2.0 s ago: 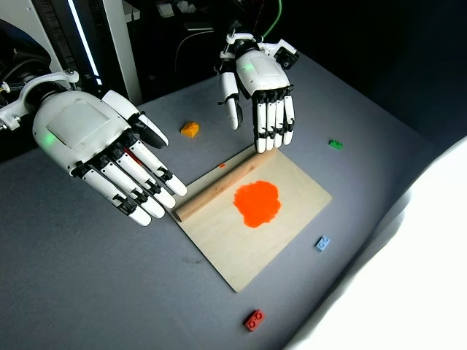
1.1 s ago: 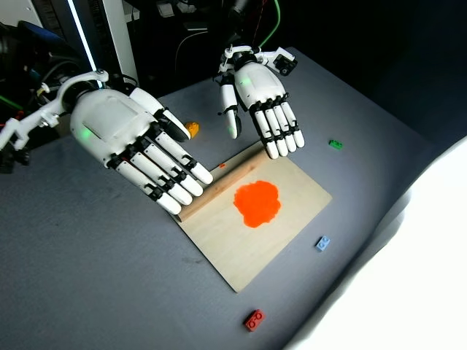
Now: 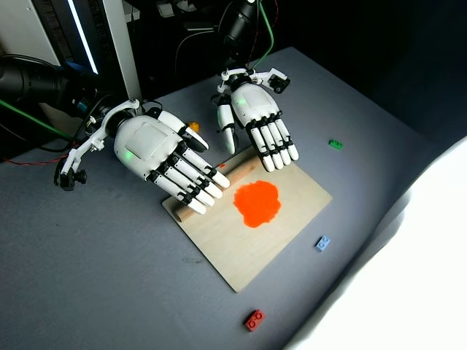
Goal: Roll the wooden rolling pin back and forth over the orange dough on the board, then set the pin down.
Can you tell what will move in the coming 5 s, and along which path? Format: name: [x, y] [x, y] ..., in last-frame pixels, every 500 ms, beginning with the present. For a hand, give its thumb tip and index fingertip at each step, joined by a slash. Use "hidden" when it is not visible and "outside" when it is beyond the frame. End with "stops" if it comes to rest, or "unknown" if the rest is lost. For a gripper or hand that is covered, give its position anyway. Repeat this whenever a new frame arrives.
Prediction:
wooden rolling pin: [226, 183] [226, 183] [226, 183] [226, 182] [227, 184] [228, 186] [229, 188] [229, 188] [231, 190] [233, 192] [234, 193]
left robot hand: [207, 149]/[228, 185] [207, 156]/[228, 192] [216, 160]/[238, 195] [225, 164]/[247, 198] [225, 169]/[247, 201] [225, 173]/[246, 204] [226, 176]/[247, 207] [230, 176]/[251, 208] [233, 178]/[254, 211] [236, 180]/[256, 214] [238, 182]/[258, 216]
right robot hand: [233, 153]/[271, 171] [230, 158]/[266, 176] [231, 161]/[267, 179] [231, 163]/[267, 182] [232, 165]/[268, 183] [232, 167]/[269, 185] [233, 169]/[271, 186] [236, 170]/[274, 188] [237, 172]/[276, 190] [238, 173]/[277, 191] [239, 174]/[278, 193]

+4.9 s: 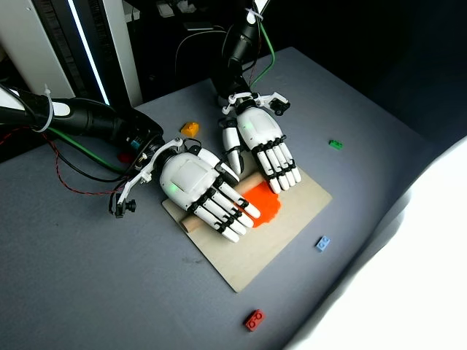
wooden rolling pin: [234, 193] [235, 194] [236, 195] [237, 197] [239, 200] [242, 203] [245, 207] [247, 210] [250, 215] [253, 218] [255, 221]
left robot hand: [238, 182]/[258, 216] [238, 183]/[259, 217] [239, 184]/[260, 217] [239, 186]/[260, 220] [242, 189]/[264, 225] [244, 193]/[265, 230] [247, 197]/[268, 235] [249, 200]/[271, 239] [252, 204]/[274, 244] [256, 208]/[278, 249] [257, 210]/[280, 252]
right robot hand: [239, 174]/[277, 192] [242, 176]/[281, 196] [245, 179]/[285, 199] [244, 184]/[287, 203] [247, 187]/[290, 206] [249, 190]/[292, 211] [252, 193]/[296, 213] [254, 196]/[298, 216] [256, 201]/[300, 221] [257, 205]/[302, 226] [258, 208]/[303, 228]

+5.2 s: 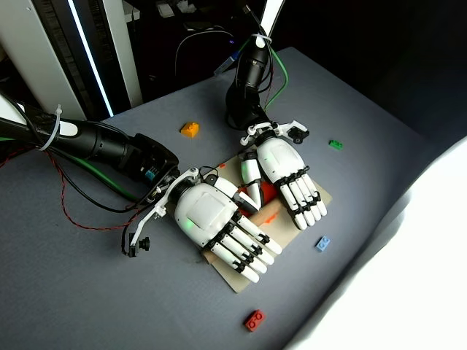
wooden rolling pin: [255, 222] [257, 223] [259, 226] [260, 228] [261, 229] [261, 230] [262, 230] [260, 228] [258, 225] [256, 223] [254, 220]
left robot hand: [258, 211]/[281, 252] [258, 214]/[281, 255] [260, 217]/[283, 259] [260, 219]/[283, 263] [259, 219]/[282, 263] [257, 218]/[280, 262] [256, 217]/[277, 260] [254, 213]/[271, 253] [250, 209]/[267, 248] [248, 205]/[265, 244] [245, 201]/[263, 240]
right robot hand: [259, 209]/[304, 229] [260, 211]/[304, 233] [262, 213]/[307, 236] [263, 216]/[308, 238] [264, 217]/[309, 239] [265, 218]/[310, 240] [266, 217]/[309, 240] [266, 214]/[303, 236] [265, 210]/[302, 232] [264, 205]/[301, 226] [262, 200]/[300, 220]

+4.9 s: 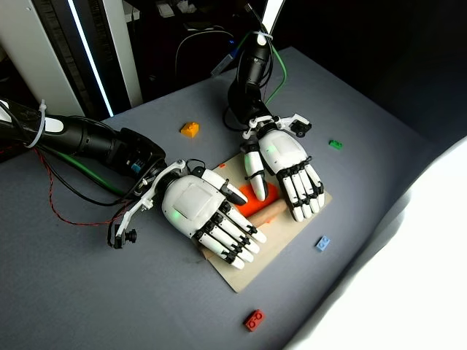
wooden rolling pin: [255, 221] [252, 217] [249, 213] [246, 209] [244, 207] [242, 204] [241, 203] [240, 202] [239, 199] [238, 197] [237, 194]
left robot hand: [246, 203]/[264, 241] [241, 196]/[260, 233] [238, 193]/[258, 229] [235, 189]/[255, 225] [232, 185]/[253, 220] [230, 182]/[252, 216] [230, 181]/[252, 215] [229, 179]/[251, 213] [228, 176]/[249, 209] [226, 173]/[247, 205] [224, 169]/[246, 201]
right robot hand: [262, 201]/[300, 221] [260, 196]/[298, 216] [255, 192]/[293, 211] [253, 188]/[290, 208] [251, 184]/[287, 205] [249, 181]/[285, 202] [247, 179]/[284, 199] [246, 176]/[282, 196] [245, 175]/[281, 195] [244, 173]/[279, 194] [242, 171]/[277, 192]

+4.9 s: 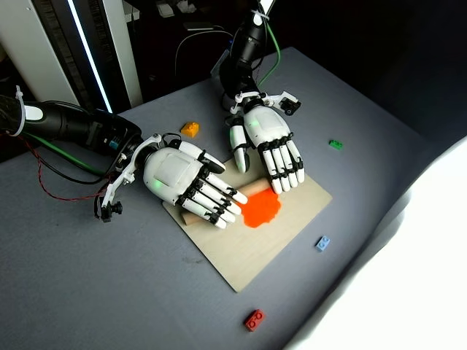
wooden rolling pin: [237, 195] [234, 189] [231, 183] [230, 180] [231, 180] [233, 181] [237, 183] stops
left robot hand: [224, 170]/[246, 202] [223, 167]/[245, 199] [223, 165]/[244, 197] [224, 164]/[245, 196] [226, 165]/[247, 197] [229, 165]/[249, 197] [233, 164]/[254, 198] [242, 155]/[264, 190] [247, 153]/[275, 192] [232, 151]/[264, 203] [213, 148]/[238, 208]
right robot hand: [243, 172]/[278, 193] [241, 168]/[275, 189] [238, 164]/[271, 185] [237, 162]/[269, 184] [236, 162]/[268, 184] [235, 162]/[266, 185] [236, 163]/[267, 189] [237, 157]/[267, 194] [250, 164]/[284, 198] [266, 157]/[302, 187] [267, 138]/[300, 168]

